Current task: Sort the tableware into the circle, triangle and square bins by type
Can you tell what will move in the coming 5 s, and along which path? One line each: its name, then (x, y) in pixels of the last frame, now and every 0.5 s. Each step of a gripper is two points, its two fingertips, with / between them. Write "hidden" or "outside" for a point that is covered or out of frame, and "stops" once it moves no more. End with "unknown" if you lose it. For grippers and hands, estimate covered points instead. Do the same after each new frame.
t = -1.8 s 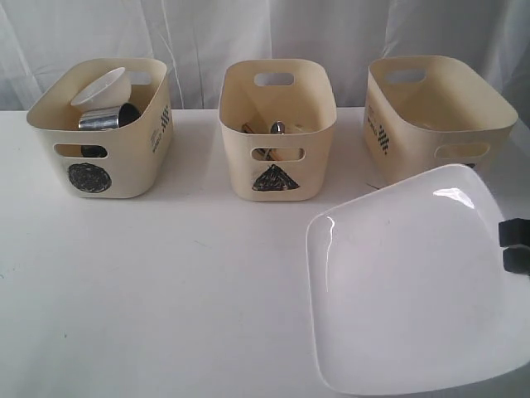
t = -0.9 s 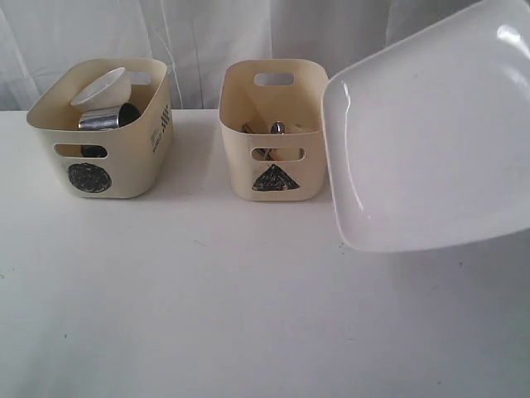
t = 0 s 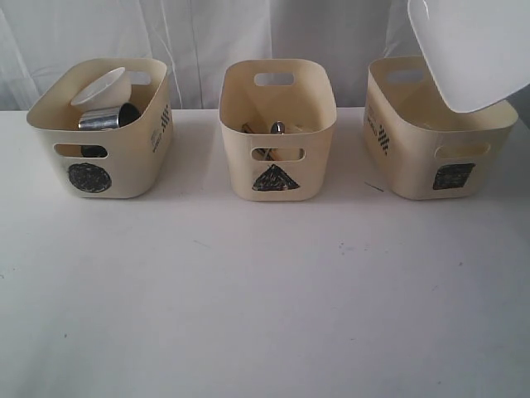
white square plate: (485, 23) (475, 35) (472, 53) (468, 72) (464, 90) (458, 104) stops
robot's right gripper: outside outside outside (524, 9)/(527, 8) (510, 8)/(524, 5) outside outside outside outside stops

